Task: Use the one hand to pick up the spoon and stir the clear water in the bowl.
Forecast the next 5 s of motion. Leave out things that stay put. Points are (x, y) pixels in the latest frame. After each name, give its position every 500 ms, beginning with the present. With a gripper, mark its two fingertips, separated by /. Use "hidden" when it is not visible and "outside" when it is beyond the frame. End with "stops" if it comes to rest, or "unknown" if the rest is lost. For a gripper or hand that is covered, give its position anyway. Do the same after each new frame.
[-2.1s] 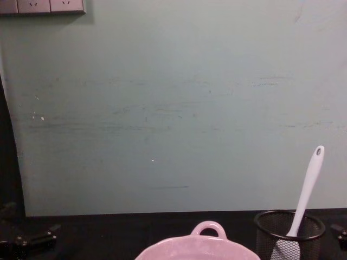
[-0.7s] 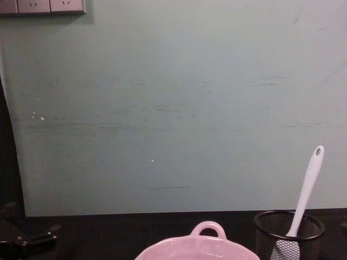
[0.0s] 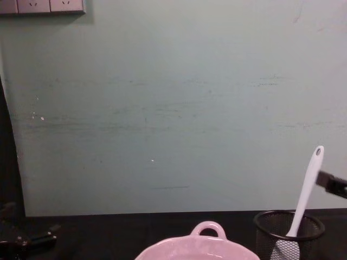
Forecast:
white spatula: (299, 216) (299, 216) (299, 216) (297, 203) (295, 191) (292, 168) (286, 139) (286, 139) (286, 140) (282, 139) (254, 143)
robot's right gripper: (320, 177)/outside (303, 156)/(333, 168) (305, 154)/(322, 164) (308, 155)/(312, 157) (304, 146)/(308, 147) (280, 98)/(284, 98) (276, 71)/(280, 71) (277, 72)/(280, 72) (277, 72)/(280, 72) (277, 72)/(280, 72) (240, 68)/(244, 69)

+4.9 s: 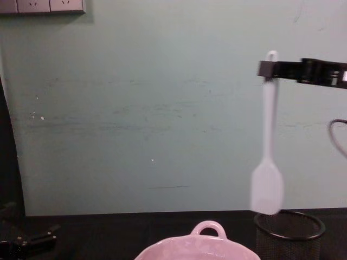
white spatula: (269, 136) (195, 168) (189, 204) (175, 217) (179, 211) (196, 213) (192, 224) (167, 221) (169, 212) (179, 216) (190, 221)
robot's right gripper: (259, 69)/(263, 69) (184, 103)/(187, 103) (178, 141)/(181, 140) (165, 156)/(168, 155) (160, 148)/(164, 147) (194, 151)/(197, 149) (180, 163)/(184, 162) (144, 154)/(148, 153) (171, 143)/(175, 143) (209, 143)/(212, 143) (199, 152)/(202, 152)

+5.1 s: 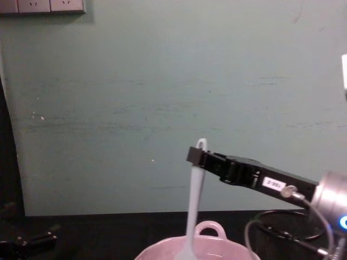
white spatula: (192, 222) (176, 209) (214, 203) (212, 212) (184, 212) (181, 211) (199, 214) (203, 218) (182, 216) (198, 208) (214, 212)
robot's right gripper: (192, 153)/(195, 153) (174, 146)/(178, 146) (212, 142)/(215, 142) (219, 144)/(222, 144) (177, 149)/(181, 149) (179, 142)/(182, 142) (221, 143)/(224, 143) (201, 151)/(204, 151) (164, 149)/(167, 149) (197, 144)/(200, 144) (219, 147)/(222, 147)

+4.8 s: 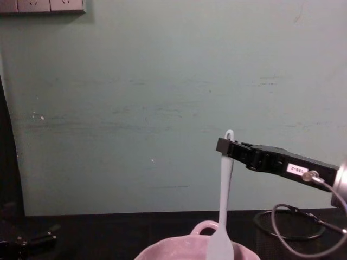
white spatula: (224, 205) (199, 221) (171, 215) (190, 206) (213, 218) (186, 226) (177, 215) (188, 209) (202, 206) (204, 182) (232, 133)
robot's right gripper: (221, 144)/(224, 144) (196, 155)/(200, 154) (160, 151)/(164, 151) (191, 142)/(194, 142) (217, 151)/(221, 151) (181, 157)/(185, 157) (165, 152)/(169, 152) (204, 148)/(207, 148) (218, 146)/(221, 146) (199, 113)/(203, 113) (202, 48)/(206, 49)

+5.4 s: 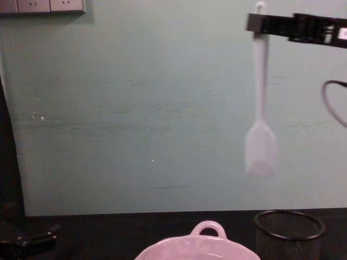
white spatula: (261, 93) (291, 137) (299, 182) (299, 205) (300, 212) (302, 216) (304, 219) stops
robot's right gripper: (257, 23)/(260, 23) (289, 69)/(292, 69) (302, 119)/(306, 120) (311, 143)/(314, 145) (310, 157)/(313, 159) (318, 167)/(327, 175) (320, 178)/(340, 196) (342, 211)/outside outside (340, 228)/outside (334, 226)/outside

